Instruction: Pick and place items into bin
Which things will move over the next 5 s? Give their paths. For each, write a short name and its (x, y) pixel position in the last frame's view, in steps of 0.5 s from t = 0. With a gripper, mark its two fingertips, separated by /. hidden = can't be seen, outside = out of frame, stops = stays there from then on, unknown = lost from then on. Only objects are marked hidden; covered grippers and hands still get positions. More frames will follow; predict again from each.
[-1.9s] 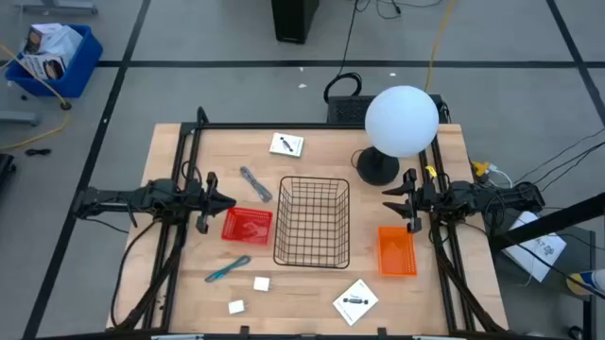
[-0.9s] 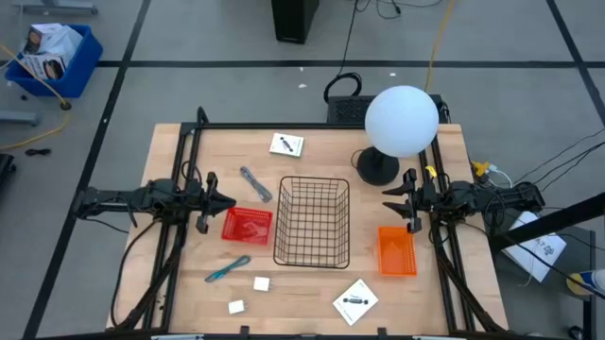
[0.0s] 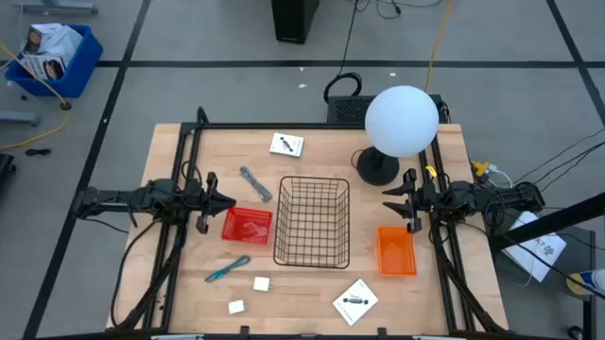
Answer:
robot's left gripper: (238, 202)/(237, 205) (238, 202)/(237, 205) (238, 202)/(237, 205) (237, 202)/(237, 205) (236, 199)/(236, 201) (230, 196)/(230, 198) (231, 216)/(230, 217) (246, 247)/(245, 250) (255, 278)/(255, 281) (257, 287)/(256, 293) (260, 275)/(258, 297)
robot's right gripper: (382, 203)/(381, 194) (382, 203)/(381, 194) (378, 198)/(378, 192) (374, 210)/(372, 206) (371, 210)/(371, 210) (356, 236)/(356, 236) (311, 279)/(311, 279) (308, 262)/(308, 259) (310, 262)/(310, 258) stops

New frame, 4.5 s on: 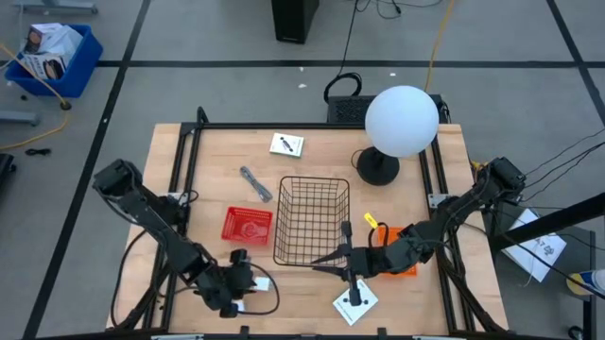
white charger plug: (262, 283) (262, 283) (262, 283) (263, 280) (259, 284) (256, 294) (270, 279) (298, 311) (305, 320) stops
black wire basket: (313, 221) (313, 221) (313, 221) (313, 221) (313, 221) (313, 221) (313, 221) (313, 221) (313, 221) (322, 225) (332, 230)
robot's left gripper: (257, 287)/(256, 293) (260, 275)/(258, 297) (262, 271)/(261, 292) (263, 275)/(262, 287) (260, 280)/(259, 293) (259, 288)/(256, 302) (280, 249)/(279, 264) (280, 257)/(278, 263) (266, 290)/(262, 303) (271, 285)/(269, 299) (272, 284)/(270, 298)
robot's right gripper: (312, 267)/(312, 263) (311, 266)/(311, 262) (312, 265)/(312, 261) (312, 265)/(312, 261) (312, 265)/(312, 261) (312, 265)/(312, 261) (312, 265)/(312, 261) (312, 265)/(312, 261) (313, 267)/(313, 263) (309, 304)/(307, 291) (309, 322)/(305, 309)

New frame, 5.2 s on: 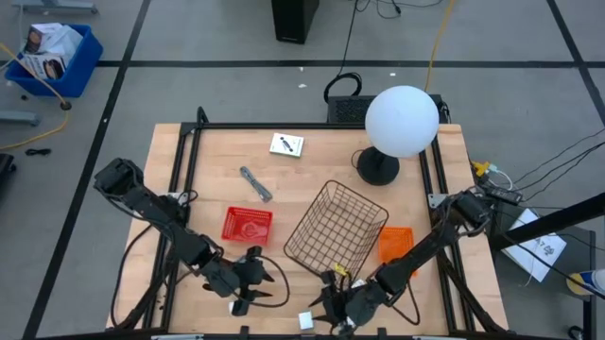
black wire basket: (337, 232) (337, 232) (341, 233) (340, 234) (338, 234) (334, 230) (329, 224) (324, 218) stops
robot's left gripper: (275, 283)/(272, 297) (293, 258)/(291, 272) (291, 207)/(294, 219) (291, 203)/(294, 213) (291, 215)/(293, 225) (285, 223)/(287, 234) (284, 220)/(287, 231) (284, 235)/(284, 246) (271, 275)/(267, 288) (265, 285)/(260, 299) (279, 298)/(273, 311)
robot's right gripper: (313, 320)/(310, 309) (337, 285)/(337, 280) (365, 265)/(365, 265) (371, 256)/(371, 256) (381, 247)/(381, 247) (360, 232)/(360, 232) (363, 219)/(363, 219) (354, 244)/(354, 244) (351, 269)/(351, 269) (336, 279)/(336, 279) (339, 286)/(339, 286)

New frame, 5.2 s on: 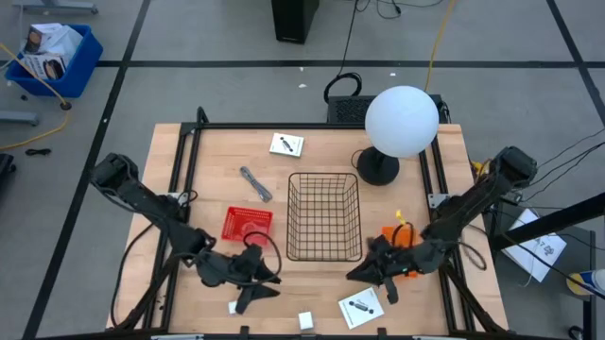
robot's left gripper: (283, 283)/(281, 294) (284, 275)/(284, 287) (279, 282)/(278, 294) (298, 274)/(304, 280) (297, 284)/(304, 285) (295, 297)/(306, 298) (288, 312)/(300, 311) (296, 311)/(308, 310) (301, 308)/(313, 308) (302, 308)/(313, 308) (308, 303)/(319, 304)
robot's right gripper: (347, 277)/(347, 277) (372, 237)/(372, 237) stops

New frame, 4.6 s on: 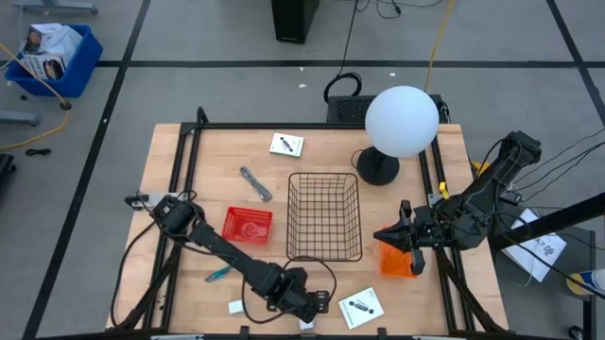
white charger plug: (305, 320) (305, 320) (305, 320) (305, 320) (305, 320) (305, 320) (304, 321) (303, 319) (304, 310) (318, 275) hidden
robot's left gripper: (305, 309)/(316, 310) (308, 303)/(319, 304) (309, 303)/(320, 304) (300, 304)/(319, 304) (292, 321)/(316, 312) (293, 319)/(317, 311) (297, 320)/(309, 316) (300, 310)/(312, 307) (297, 307)/(309, 305) (313, 271)/(323, 270) (324, 205)/(335, 209)

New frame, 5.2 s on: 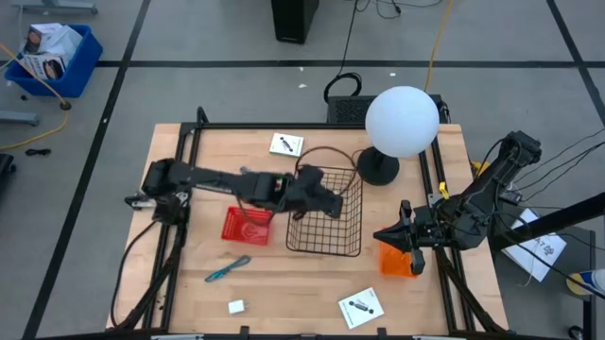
white charger plug: hidden hidden (320, 223) (323, 237) (318, 235) stops
black wire basket: (325, 211) (325, 211) (325, 216) (323, 227) stops
robot's left gripper: (328, 192)/(338, 197) (318, 201)/(328, 205) (318, 205)/(326, 208) (322, 207)/(326, 209) (335, 216)/(337, 223) (290, 244)/(290, 251) (249, 267)/(249, 275) (222, 271)/(225, 288) (234, 294)/(234, 316) (239, 300)/(239, 319) (240, 299)/(240, 317)

